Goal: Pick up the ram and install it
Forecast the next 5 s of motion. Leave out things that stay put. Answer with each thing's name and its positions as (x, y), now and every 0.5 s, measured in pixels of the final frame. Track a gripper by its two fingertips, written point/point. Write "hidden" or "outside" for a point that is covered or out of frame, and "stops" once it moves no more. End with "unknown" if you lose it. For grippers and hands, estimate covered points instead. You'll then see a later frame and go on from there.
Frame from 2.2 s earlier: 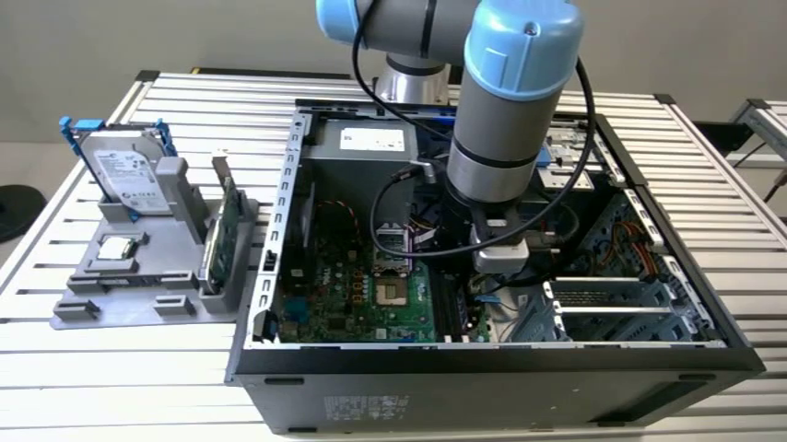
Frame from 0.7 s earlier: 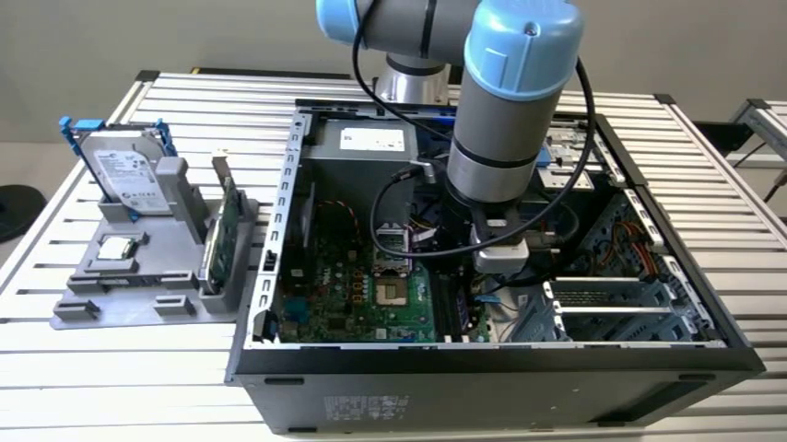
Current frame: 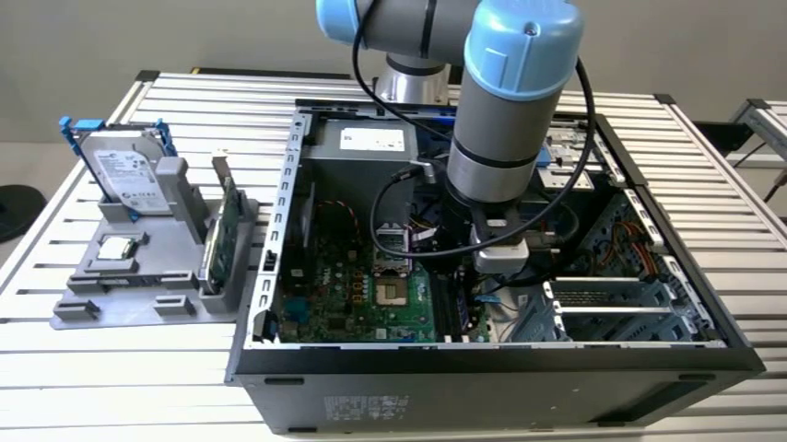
gripper: (426, 281)/(493, 280) (427, 276)/(496, 275) (429, 268)/(500, 266) (430, 262)/(502, 261) (431, 261)/(503, 260) (461, 267)/(471, 267) (466, 268)/(466, 268) stops

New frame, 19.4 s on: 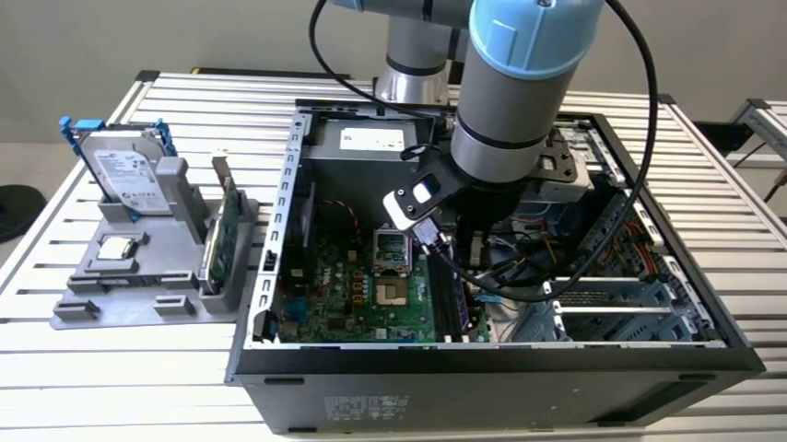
gripper: (462, 258)/(462, 258) (461, 260)/(461, 260) (462, 260)/(462, 260) (462, 261)/(462, 261) (462, 262)/(462, 262) (462, 262)/(462, 262) (458, 264)/(458, 264) (458, 264)/(458, 264) (460, 273)/(460, 273) stops

